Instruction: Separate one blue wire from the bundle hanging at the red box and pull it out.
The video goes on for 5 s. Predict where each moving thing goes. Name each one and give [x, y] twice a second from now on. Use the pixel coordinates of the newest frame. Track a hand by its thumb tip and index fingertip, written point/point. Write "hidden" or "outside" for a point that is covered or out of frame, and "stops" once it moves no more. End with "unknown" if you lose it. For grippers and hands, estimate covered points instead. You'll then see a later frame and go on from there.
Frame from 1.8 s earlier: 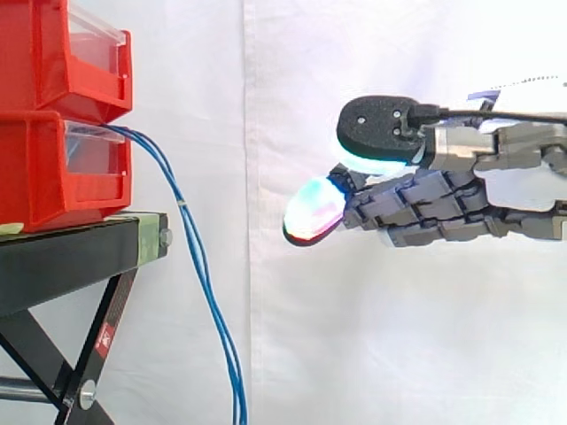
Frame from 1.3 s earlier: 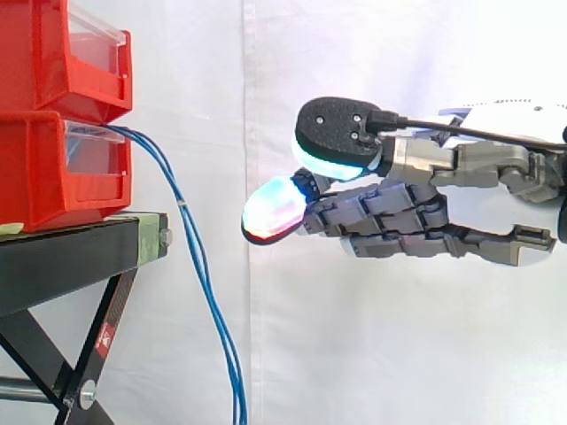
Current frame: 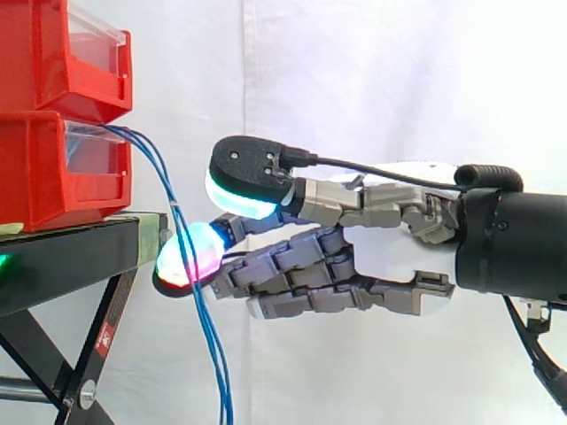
blue wire: [190, 243] [191, 243] [191, 243] [190, 243] [190, 243] [197, 243] [199, 243] [198, 243] [206, 242] [209, 242] [213, 240]
blue wire: [183, 244] [183, 244] [183, 244] [182, 244] [182, 244] [189, 244] [190, 244] [191, 244] [197, 244] [198, 245] [205, 244]
blue wire: [183, 243] [184, 243] [184, 243] [183, 243] [183, 243] [190, 243] [192, 243] [193, 243] [204, 242] [208, 243] [212, 242]
robot hand: [214, 188]/[167, 271] [159, 225]/[115, 292] [153, 211]/[97, 289] [167, 179]/[105, 253] [183, 181]/[125, 251] [176, 176]/[138, 227] [169, 173]/[141, 215] [166, 173]/[140, 214] [169, 165]/[145, 202] [167, 169]/[150, 207] [164, 173]/[153, 214]

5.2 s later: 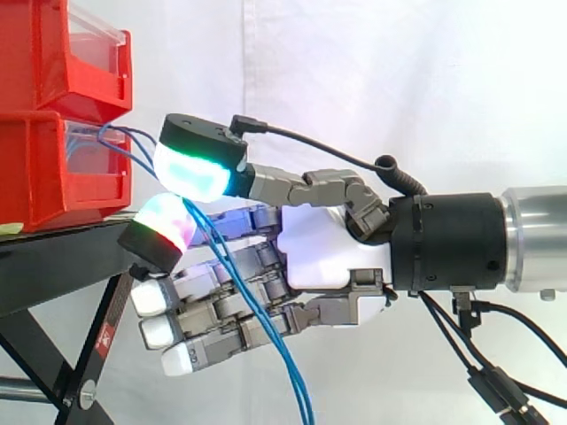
blue wire: [217, 239] [221, 245] [212, 245] [187, 247] [185, 248] [187, 247] [198, 247] [220, 248] [253, 223] [306, 192] [330, 173]
blue wire: [211, 243] [189, 250] [185, 250] [173, 251] [171, 251] [173, 251] [178, 251] [186, 250] [218, 233] [279, 204] [310, 189]
blue wire: [216, 241] [217, 249] [207, 249] [182, 250] [179, 250] [181, 249] [191, 250] [212, 253] [246, 227] [300, 191] [325, 171]
robot hand: [164, 172]/[155, 212] [163, 189]/[147, 224] [163, 191]/[146, 224] [162, 199]/[141, 222] [161, 200]/[140, 223] [161, 198]/[141, 220] [161, 196]/[142, 218] [162, 196]/[144, 218] [179, 168]/[164, 189] [220, 135]/[208, 159] [240, 118]/[230, 142]

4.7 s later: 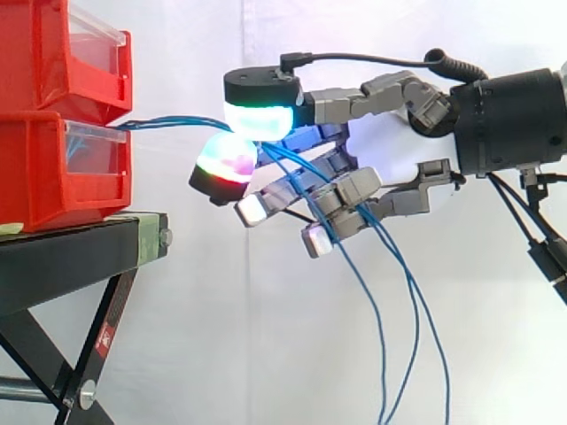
blue wire: [327, 180] [332, 169] [336, 161] [336, 162] [346, 165] [366, 154] [369, 155] [366, 158] [366, 161] stops
blue wire: [304, 193] [315, 187] [321, 182] [319, 181] [325, 181] [339, 171] [347, 168] [353, 169] [348, 168] stops
blue wire: [322, 177] [328, 166] [332, 159] [332, 160] [341, 163] [357, 156] [359, 158] [357, 160] stops
robot hand: [236, 122]/[225, 146] [244, 116]/[232, 139] [248, 111]/[236, 134] [245, 110]/[234, 132] [247, 107]/[237, 130] [252, 93]/[242, 114] [254, 92]/[245, 114] [253, 78]/[249, 109] [253, 76]/[251, 110] stops

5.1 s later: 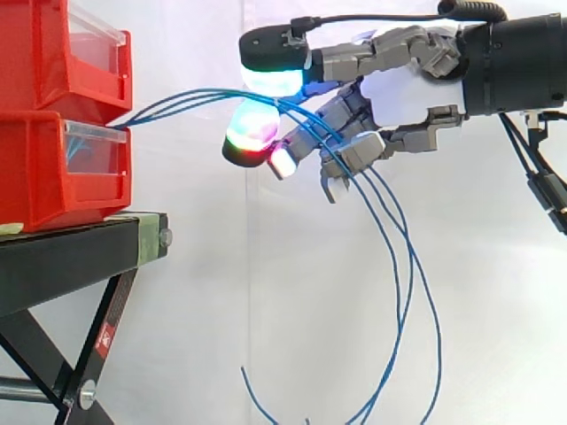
blue wire: [363, 163] [365, 164] [359, 164] [361, 165] [369, 151] [378, 136] [385, 129] [388, 130] [391, 129] [394, 126] [399, 121]
blue wire: [346, 170] [342, 172] [340, 170] [342, 170] [354, 160] [361, 157] [301, 189] [213, 236] stops
blue wire: [355, 164] [354, 165] [351, 166] [354, 166] [362, 153] [370, 141] [377, 134] [379, 134] [381, 135] [386, 134] [390, 130]
robot hand: [253, 82]/[253, 112] [259, 109]/[252, 115] [255, 86]/[253, 113] [254, 88]/[255, 114] [258, 75]/[259, 101] [265, 73]/[263, 89] [270, 74]/[265, 83] [268, 60]/[266, 82] [268, 51]/[270, 82] [271, 61]/[276, 86] [276, 81]/[279, 88]

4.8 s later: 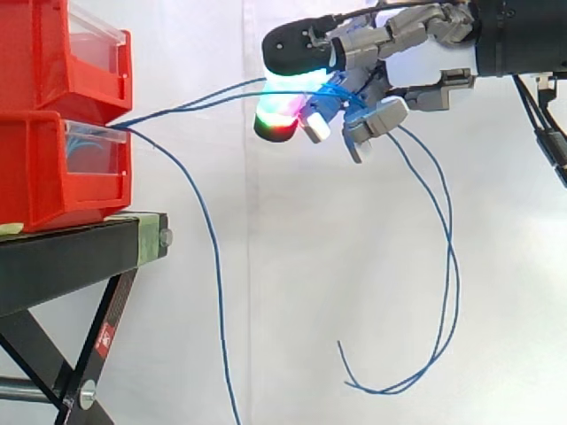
blue wire: [397, 125] [403, 115] [409, 106] [388, 115] [375, 122] [372, 122] [360, 115] [365, 131] [361, 153] [382, 137] [390, 94]
blue wire: [214, 237] [212, 237] [210, 237] [209, 237] [209, 237] [202, 237] [170, 239] [168, 239] [167, 240] stops
blue wire: [388, 134] [392, 124] [396, 115] [380, 119] [373, 123] [346, 138] [139, 239] [181, 234] [171, 234] [166, 235] [165, 234]
robot hand: [276, 83]/[278, 90] [277, 77]/[279, 84] [279, 70]/[280, 79] [280, 68]/[280, 76] [280, 64]/[278, 75] [281, 62]/[277, 76] [285, 68]/[273, 84] [301, 106]/[295, 129] [340, 153]/[328, 178] [380, 146]/[364, 173] [424, 92]/[409, 119]

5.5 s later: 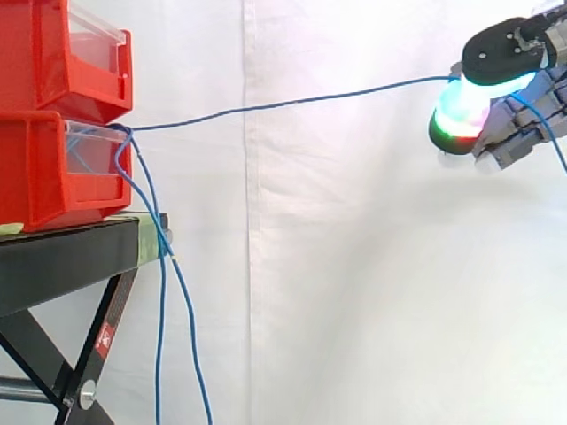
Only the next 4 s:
blue wire: [323, 97] [319, 116] [317, 116] [317, 120] stops
robot hand: [470, 87]/[456, 112] [501, 118]/[486, 142] [512, 133]/[493, 156] [514, 140]/[494, 162] [516, 145]/[494, 167] stops

